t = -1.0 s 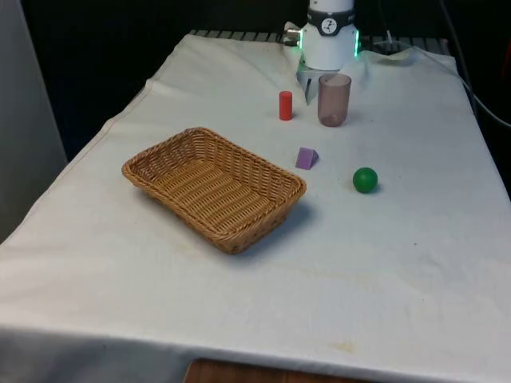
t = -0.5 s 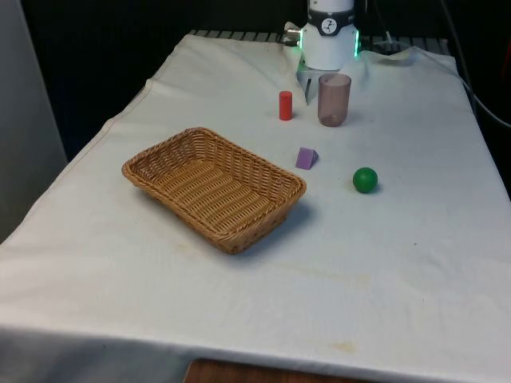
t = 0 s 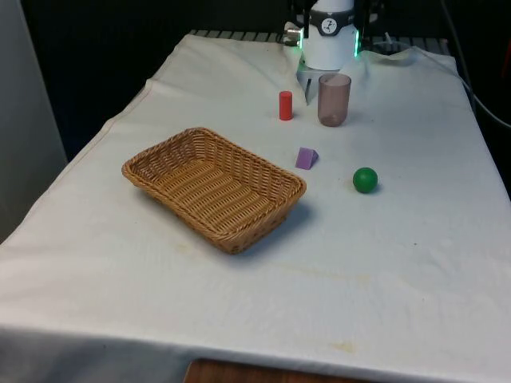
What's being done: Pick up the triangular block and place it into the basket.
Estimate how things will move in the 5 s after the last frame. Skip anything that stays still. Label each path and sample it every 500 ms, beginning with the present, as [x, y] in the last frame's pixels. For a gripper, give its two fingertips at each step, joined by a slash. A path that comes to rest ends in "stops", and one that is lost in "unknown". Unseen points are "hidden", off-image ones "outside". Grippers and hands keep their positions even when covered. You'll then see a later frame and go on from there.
purple triangular block: [307, 158] [307, 158] [307, 158] [307, 158] [307, 158] [307, 158] [307, 158] [306, 158] [307, 142] [302, 125] [293, 117]
robot gripper: [306, 38]/[362, 41] [304, 61]/[360, 64] [302, 83]/[355, 87] [293, 106]/[343, 113] [291, 123]/[335, 130] [291, 137]/[328, 144] [291, 152]/[321, 159] [296, 156]/[315, 160] [298, 139]/[316, 144] [292, 122]/[311, 127] [283, 114]/[303, 119]

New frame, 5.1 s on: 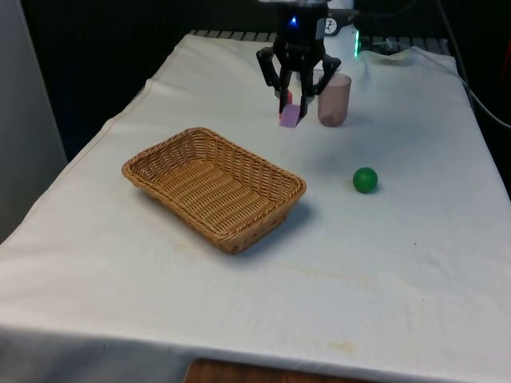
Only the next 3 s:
purple triangular block: [291, 115] [273, 122] [250, 132] [229, 144] [222, 161] [215, 179] [211, 189]
robot gripper: [281, 113]/[302, 117] [263, 119]/[283, 124] [240, 128]/[260, 135] [219, 137]/[241, 146] [210, 146]/[240, 157] [201, 154]/[239, 169] [196, 159]/[239, 176]

